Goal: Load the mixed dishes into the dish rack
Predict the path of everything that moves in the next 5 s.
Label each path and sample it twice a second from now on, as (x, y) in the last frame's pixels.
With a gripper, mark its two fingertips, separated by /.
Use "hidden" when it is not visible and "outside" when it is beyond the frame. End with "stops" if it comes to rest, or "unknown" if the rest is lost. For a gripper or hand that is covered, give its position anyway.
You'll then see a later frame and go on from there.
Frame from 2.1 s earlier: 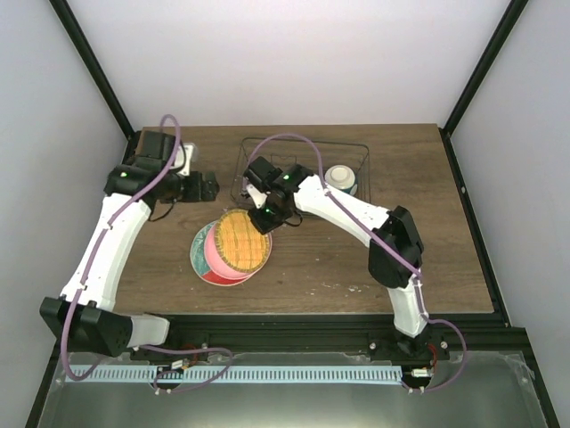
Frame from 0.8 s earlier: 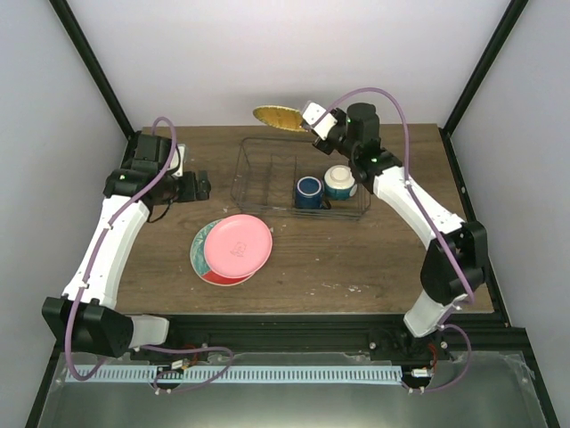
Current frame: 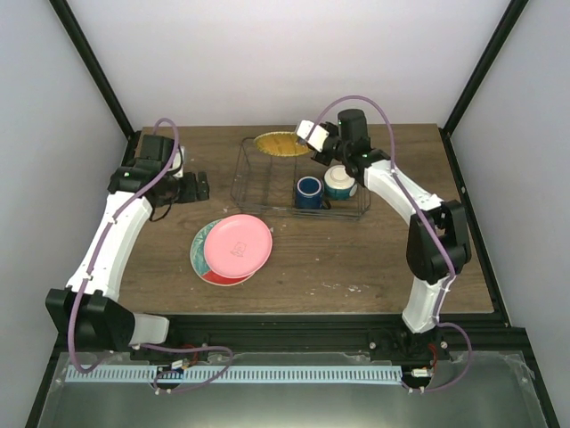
yellow woven plate: (283, 144) (282, 149) (282, 160) stops
pink plate: (238, 246) (238, 246) (238, 246) (238, 246) (238, 246) (238, 246) (237, 246) (237, 246) (236, 249) (246, 252) (267, 211)
robot's left gripper: (174, 194)/(208, 189) (175, 196)/(209, 191) (175, 207)/(209, 201) (177, 228)/(209, 222) (174, 242)/(207, 235) (186, 237)/(217, 231) (193, 239)/(222, 233) (196, 238)/(225, 233) (196, 238)/(225, 234) (195, 238)/(224, 234) (193, 228)/(223, 224)
robot's right gripper: (305, 137)/(305, 136) (303, 143)/(303, 142) (297, 157)/(299, 152) (294, 163)/(301, 148) (274, 155)/(292, 135) (273, 201)/(291, 196) (265, 236)/(281, 234) (264, 248)/(277, 246) (263, 249)/(268, 248) (276, 245)/(277, 244) (296, 190)/(297, 189)

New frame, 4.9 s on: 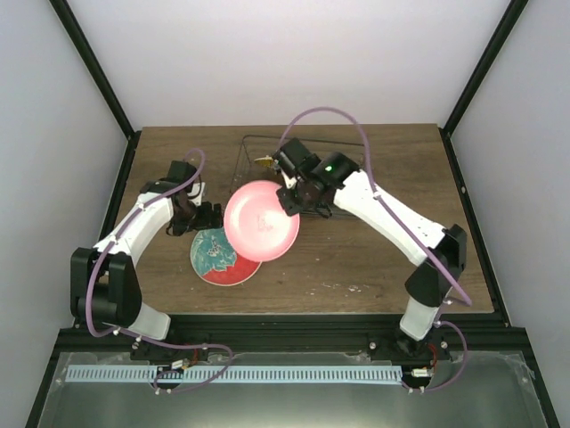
pink plate: (261, 221) (276, 169) (277, 148) (272, 152) (272, 161) (274, 157) (279, 168) stops
robot's left gripper: (193, 228)/(223, 224) (191, 227)/(221, 223) (191, 228)/(220, 223) (190, 228)/(220, 223) (190, 229)/(219, 224) (190, 231)/(220, 226) (191, 230)/(220, 224) (185, 236)/(215, 230) (178, 244)/(208, 238) (185, 246)/(214, 240) (189, 244)/(217, 238)
robot's right gripper: (291, 202)/(292, 202) (308, 154)/(309, 153) (302, 126)/(303, 125) (296, 136)/(297, 135) (294, 143)/(295, 142) (295, 143)/(296, 143) (297, 156)/(298, 153) (286, 166)/(297, 149) (273, 159)/(294, 145) (260, 236)/(280, 230) (261, 250)/(281, 250)

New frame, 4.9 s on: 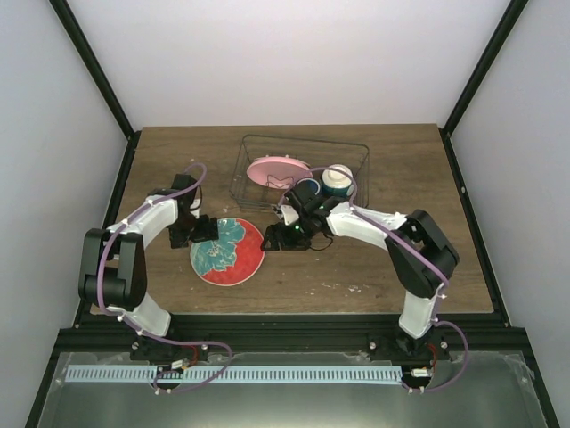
red and teal floral plate: (227, 251) (229, 251) (232, 254) (232, 255) (242, 252) (261, 248) (269, 209) (268, 177) (271, 176) (274, 184) (276, 190)
robot's left gripper: (189, 244)/(217, 239) (192, 243)/(218, 238) (199, 251)/(222, 245) (200, 258)/(223, 253) (201, 257)/(225, 252) (192, 212)/(221, 207) (186, 212)/(215, 207) (186, 212)/(216, 206) (186, 215)/(215, 209) stops
robot's right gripper: (262, 249)/(281, 249) (255, 248)/(273, 249) (249, 248)/(264, 248) (259, 248)/(260, 248) (262, 248)/(263, 248) (281, 240)/(283, 239) (294, 196)/(295, 194) (291, 161)/(292, 159) (286, 173)/(286, 171) (290, 172)/(291, 170) (291, 181)/(292, 179)

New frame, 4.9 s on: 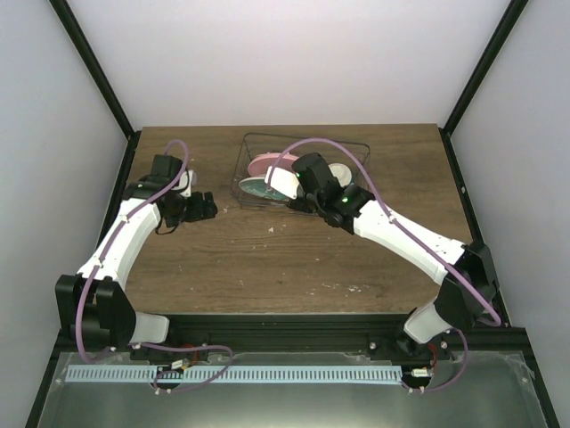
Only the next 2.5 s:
robot's left gripper: (188, 217)/(217, 211) (188, 216)/(217, 210) (190, 209)/(218, 203) (193, 202)/(221, 195) (193, 172)/(222, 164) (188, 167)/(218, 159)
robot's right gripper: (291, 179)/(291, 178) (290, 189)/(290, 187) (278, 201)/(283, 188) (274, 197)/(292, 162) (331, 130)/(366, 114) (414, 145)/(450, 152)

